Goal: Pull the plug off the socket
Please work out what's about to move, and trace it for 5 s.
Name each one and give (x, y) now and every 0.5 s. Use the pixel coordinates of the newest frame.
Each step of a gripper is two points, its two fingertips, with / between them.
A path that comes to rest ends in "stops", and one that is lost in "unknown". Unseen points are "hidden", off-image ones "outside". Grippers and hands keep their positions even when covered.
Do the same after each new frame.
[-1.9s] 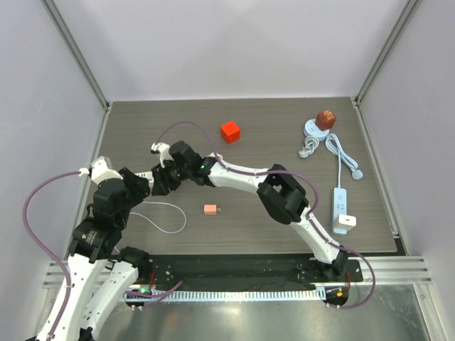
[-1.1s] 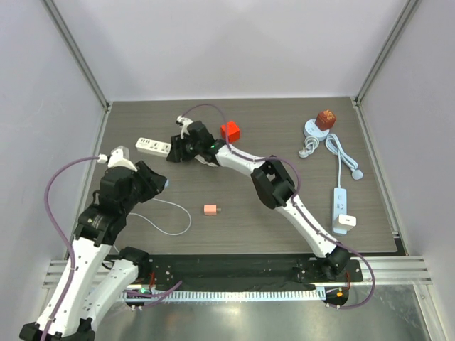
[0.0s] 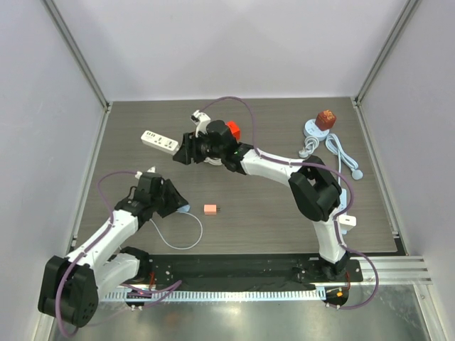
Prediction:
blue charger with white cable: (183, 207) (191, 204) (192, 203) (192, 203) (192, 203) (192, 203) (192, 203) (192, 203) (192, 203) hidden hidden
long blue power strip: (340, 211) (340, 211) (340, 211) (340, 211) (340, 211) (340, 211) (340, 211) (326, 208) (301, 203) (289, 195) hidden
white charger plug: (346, 222) (346, 222) (346, 222) (346, 222) (346, 222) (346, 222) (346, 222) (329, 218) (298, 211) (282, 204) hidden
robot's left gripper: (178, 208)/(186, 202) (168, 199)/(187, 187) (191, 168)/(211, 162) (244, 147)/(264, 150) (253, 161)/(270, 170) (254, 163)/(270, 174) (252, 163)/(268, 175) (251, 161)/(267, 173) (256, 165)/(270, 180) (275, 181)/(282, 205) (278, 190)/(284, 215)
robot's right gripper: (173, 159)/(183, 155) (185, 166)/(194, 162) (232, 146)/(247, 146) (310, 157)/(330, 173) (340, 180)/(361, 199) (342, 180)/(361, 199) (332, 187)/(353, 202) (329, 195)/(339, 203) (301, 190)/(311, 199) (290, 184)/(297, 194) (287, 182)/(294, 192)

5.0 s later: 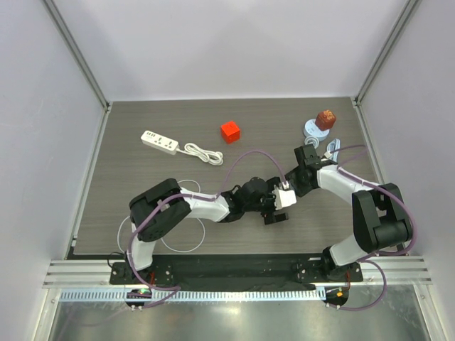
long blue power strip: hidden hidden hidden (283, 187) (280, 186) (281, 190) (279, 187) (280, 195) (270, 174) (255, 158) (242, 160)
white charger plug: hidden hidden hidden hidden (270, 191) (271, 191) (267, 189) (252, 168) (249, 174) (243, 184) (239, 196)
robot's left gripper: (279, 190)/(284, 214) (280, 192)/(283, 207) (279, 191)/(283, 205) (272, 185)/(277, 197) (272, 185)/(278, 196) (274, 187)/(279, 198) (269, 184)/(275, 192) (254, 161)/(262, 169) (249, 161)/(258, 169) (248, 187)/(258, 194) (234, 189)/(246, 193)
robot's right gripper: (287, 182)/(294, 192) (287, 182)/(294, 191) (287, 182)/(297, 190) (280, 179)/(299, 191) (274, 183)/(289, 195) (272, 182)/(283, 193) (274, 183)/(278, 187) (275, 192)/(279, 196) (265, 174)/(271, 177) (250, 150)/(255, 153) (235, 161)/(242, 164)

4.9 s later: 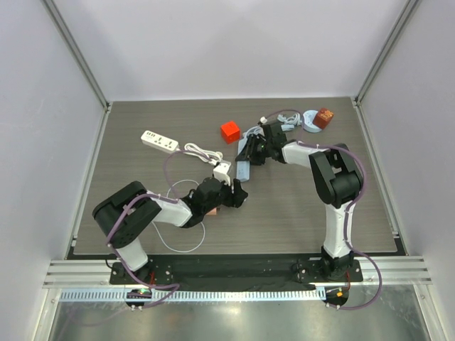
round blue socket: (313, 121) (313, 121) (313, 121) (313, 121) (313, 121) (313, 121) (315, 126) (314, 139) (308, 157) (302, 175) (299, 184)
dark red cube plug: (323, 118) (323, 118) (323, 118) (323, 118) (323, 118) (323, 118) (324, 123) (323, 138) (317, 157) (311, 175) (310, 182)
robot's left gripper: (235, 189)/(247, 193) (231, 191)/(243, 194) (231, 189)/(245, 194) (231, 186)/(245, 192) (231, 186)/(245, 193) (235, 189)/(247, 196) (236, 188)/(248, 195) (240, 193)/(252, 202) (239, 193)/(251, 203) (267, 172)/(279, 185) (294, 176)/(299, 183)
robot's right gripper: (237, 160)/(243, 162) (232, 159)/(247, 165) (254, 141)/(272, 150) (299, 116)/(317, 130) (316, 107)/(334, 120) (315, 114)/(333, 126) (317, 120)/(329, 127) (319, 147)/(331, 157) (309, 178)/(321, 190) (296, 177)/(315, 189) (314, 165)/(333, 179)

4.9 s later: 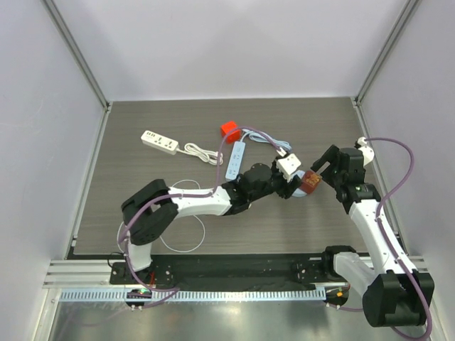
round blue socket: (299, 184) (299, 184) (299, 184) (299, 184) (298, 185) (298, 185) (298, 185) (298, 185) (298, 185) (299, 187) (298, 193)
robot's left gripper: (294, 171)/(303, 182) (297, 175)/(299, 178) (298, 179)/(299, 179) (300, 180)/(300, 180) (298, 182)/(298, 182) (297, 182)/(297, 182) (297, 183)/(297, 183) (297, 182)/(297, 182) (297, 181)/(297, 181) (300, 179)/(300, 180) (294, 181)/(294, 181)
robot's right gripper: (315, 164)/(333, 178) (310, 173)/(330, 184) (301, 177)/(321, 187) (302, 177)/(319, 187) stops

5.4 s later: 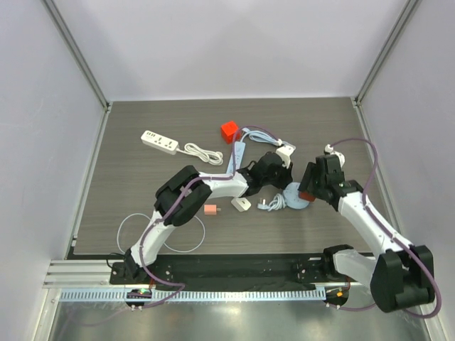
round blue socket: (296, 195) (301, 186) (301, 194) (301, 189) (302, 186) (302, 192) (305, 191) (306, 187) (305, 181) (302, 182) (299, 183)
dark red cube plug: (309, 192) (311, 184) (312, 189) (312, 186) (313, 183) hidden hidden hidden hidden hidden hidden
robot's left gripper: (290, 179)/(293, 180) (298, 185)/(300, 186) (306, 179)/(306, 179) (292, 172)/(297, 175) (302, 182)/(303, 183) (302, 187)/(303, 187) (306, 187)/(307, 187) (306, 182)/(306, 182) (303, 173)/(305, 174) (286, 167)/(293, 172) (292, 177)/(296, 179)
robot's right gripper: (302, 186)/(318, 192) (307, 179)/(322, 186) (308, 181)/(323, 188) (307, 179)/(323, 186) (310, 176)/(325, 184) (310, 181)/(325, 189) (312, 181)/(327, 189) (311, 177)/(327, 183) (311, 173)/(326, 179) (307, 171)/(322, 177) (306, 173)/(322, 179)

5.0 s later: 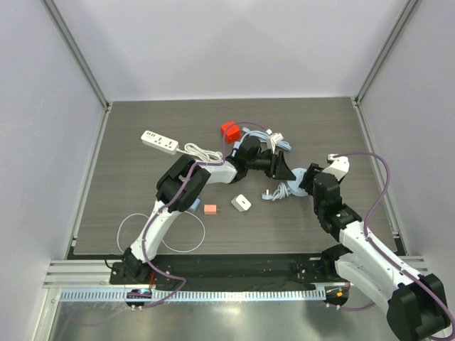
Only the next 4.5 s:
round blue socket: (299, 183) (299, 185) (310, 210) stops
dark red cube plug: hidden hidden (311, 156) (293, 173) (268, 205) (260, 216) (261, 211) stops
robot's left gripper: (292, 177)/(297, 179) (290, 178)/(296, 181) (284, 179)/(284, 179) (268, 177)/(274, 181) (243, 157)/(252, 161) stops
robot's right gripper: (306, 173)/(322, 179) (304, 176)/(320, 180) (301, 153)/(317, 158) (292, 166)/(309, 169) (255, 206)/(270, 206) (252, 212)/(267, 214) (252, 204)/(272, 207) (269, 189)/(291, 194) (283, 198)/(302, 203) (285, 199)/(296, 202)

